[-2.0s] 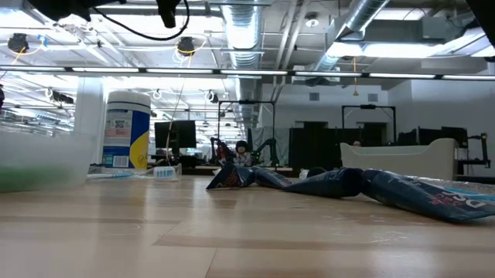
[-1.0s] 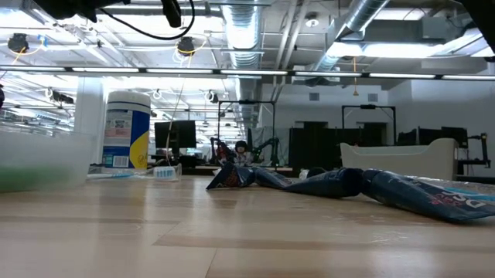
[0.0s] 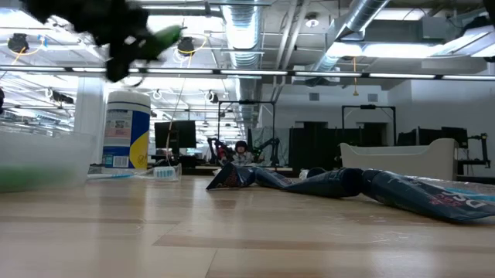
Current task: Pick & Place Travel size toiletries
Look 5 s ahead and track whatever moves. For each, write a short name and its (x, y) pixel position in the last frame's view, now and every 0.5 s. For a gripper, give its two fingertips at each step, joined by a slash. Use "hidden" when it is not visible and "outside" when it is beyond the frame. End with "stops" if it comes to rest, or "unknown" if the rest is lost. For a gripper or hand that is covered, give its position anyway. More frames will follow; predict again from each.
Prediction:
green travel-size bottle: (157, 41) (84, 81) (45, 135) (39, 161) stops
robot's left gripper: (166, 60)/(167, 52) (48, 98)/(54, 90) outside outside (122, 20)/outside (119, 15)/outside stops
robot's right gripper: outside outside outside outside (324, 29)/(338, 39) (346, 117)/(371, 120) (348, 162)/(376, 166) (344, 182)/(375, 185) (344, 166)/(370, 166) (344, 180)/(374, 180) (343, 189)/(365, 189)

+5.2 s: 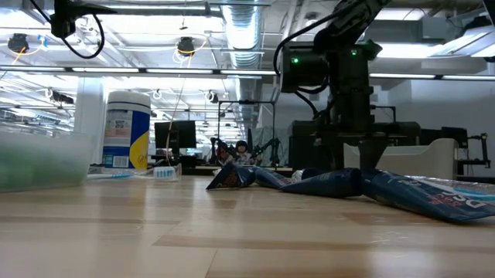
dark blue toothpaste tube: hidden hidden hidden hidden hidden (352, 160) (346, 138) (361, 139) hidden hidden hidden
robot's right gripper: (346, 189)/(365, 189) (326, 133)/(341, 139) (367, 150)/(347, 151) (355, 170)/(335, 168) (365, 192)/(345, 189) (347, 183)/(339, 181) (303, 116)/(303, 118) (352, 133)/(356, 132) (366, 146)/(373, 143) (360, 110)/(374, 112) (336, 118)/(363, 125)

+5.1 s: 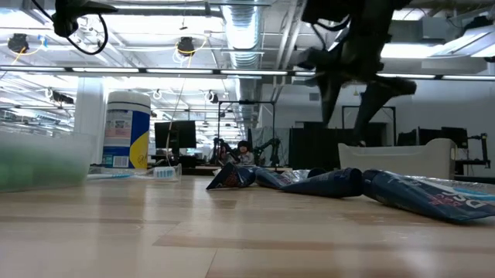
dark blue toothpaste tube: (319, 177) (322, 177) (325, 177) (331, 173) (338, 156) (352, 112) (391, 129) hidden hidden hidden hidden
robot's left gripper: (120, 11)/outside (120, 11)/outside (121, 11)/outside (122, 12)/outside (114, 60)/(114, 60) (113, 82)/(113, 82) stops
robot's right gripper: (326, 123)/(355, 132) (307, 160)/(339, 165) (310, 186)/(342, 188) (327, 189)/(341, 190) (328, 163)/(339, 164) (353, 113)/(362, 114) (395, 137)/(401, 134) (408, 147)/(421, 141) (336, 83)/(360, 93) (341, 85)/(378, 106) (359, 176)/(396, 176)

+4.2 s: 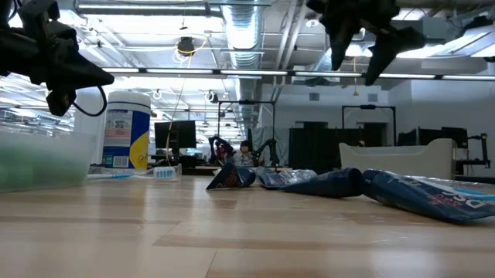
dark blue toothpaste tube: (424, 197) (423, 197) (423, 197) (420, 196) (393, 114) (374, 98) hidden hidden hidden hidden hidden
robot's right gripper: (338, 69)/(368, 84) (345, 120)/(384, 136) (375, 203)/(408, 198) (378, 209)/(391, 207) (349, 116)/(361, 122) (350, 100)/(358, 100) (368, 122)/(375, 120) (393, 149)/(399, 144) (379, 142)/(387, 137) (314, 108)/(329, 113) (324, 127)/(343, 137)

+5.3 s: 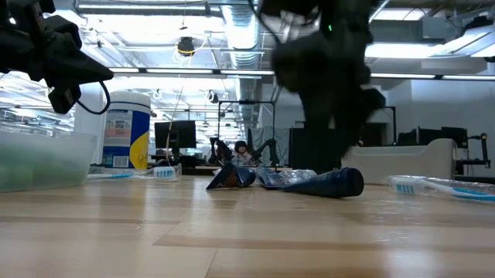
dark blue toothpaste tube: (326, 184) (323, 153) (321, 123) (322, 100) (336, 107) (361, 135) hidden hidden hidden hidden hidden
robot's left gripper: (113, 77)/(113, 77) (113, 81)/(113, 81) (114, 80)/(114, 80) (115, 79)/(115, 79) (115, 78)/(115, 78) (118, 53)/(118, 53) stops
robot's right gripper: (320, 145)/(341, 154) (340, 204)/(357, 203) (342, 184)/(349, 185) (330, 106)/(336, 108) (342, 114)/(347, 114) (368, 132)/(373, 131) (388, 149)/(396, 146) (352, 127)/(371, 126) (257, 119)/(283, 128) (241, 154)/(268, 159) (245, 165)/(271, 169)

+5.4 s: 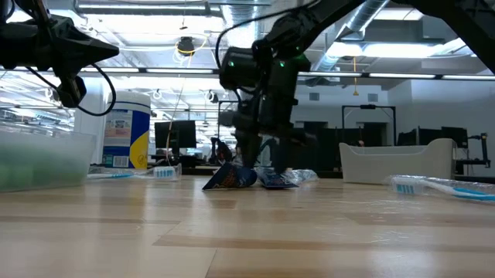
dark blue toothpaste tube: (274, 178) (273, 174) (291, 143) (352, 112) (395, 135) hidden hidden hidden hidden hidden hidden
robot's right gripper: (249, 177)/(274, 181) (262, 182)/(272, 184) (244, 123)/(253, 128) (339, 107)/(346, 105) (379, 146)/(384, 142) (371, 150)/(375, 144) (363, 152)/(367, 146) (329, 137)/(339, 135) (259, 106)/(260, 110) (240, 153)/(228, 146) (254, 180)/(236, 174)

